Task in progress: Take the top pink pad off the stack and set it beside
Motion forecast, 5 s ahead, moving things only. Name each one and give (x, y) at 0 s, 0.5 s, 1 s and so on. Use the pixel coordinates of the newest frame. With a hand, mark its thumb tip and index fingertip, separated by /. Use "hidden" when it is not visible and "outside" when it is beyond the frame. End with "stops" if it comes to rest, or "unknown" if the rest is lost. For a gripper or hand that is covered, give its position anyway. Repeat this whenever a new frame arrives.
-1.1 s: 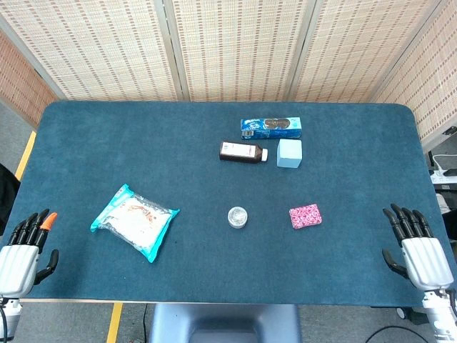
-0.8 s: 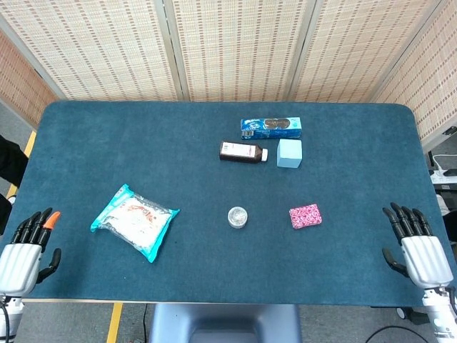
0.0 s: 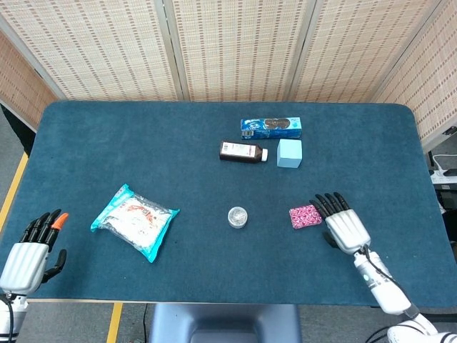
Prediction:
pink patterned pad: (306, 216) (306, 216) (306, 216) (305, 218) (304, 217) (304, 216) (295, 225) (279, 242) (277, 246) stops
left robot hand: (64, 251)/(66, 214) (64, 252)/(67, 215) (64, 251)/(68, 215) (66, 253)/(70, 216) (67, 253)/(72, 217) (68, 252)/(72, 217) (68, 253)/(72, 217) (68, 254)/(73, 218) (70, 253)/(76, 218) (72, 254)/(78, 219) (75, 254)/(81, 219)
right robot hand: (324, 233)/(311, 202) (317, 229)/(306, 202) (311, 227)/(301, 202) (308, 227)/(300, 205) (306, 226)/(299, 204) (304, 225)/(298, 202) (297, 235)/(288, 212) (284, 252)/(272, 231) (284, 255)/(267, 233) (304, 236)/(288, 206) (310, 227)/(297, 196)

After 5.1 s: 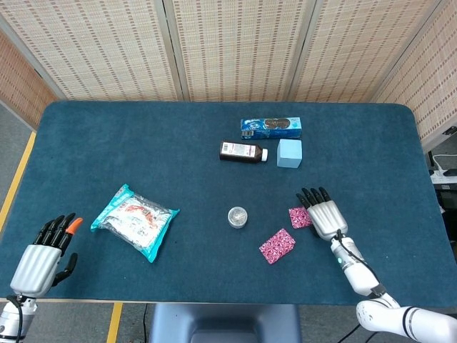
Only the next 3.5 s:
pink patterned pad: (305, 216) (305, 216) (306, 218) (305, 218) (304, 217) (312, 227) (328, 248) (328, 253)
right robot hand: (310, 226)/(298, 195) (309, 227)/(298, 202) (307, 228)/(299, 206) (306, 228)/(298, 206) (305, 227)/(298, 205) (314, 237)/(305, 214) (332, 258)/(321, 236) (332, 263)/(316, 235)

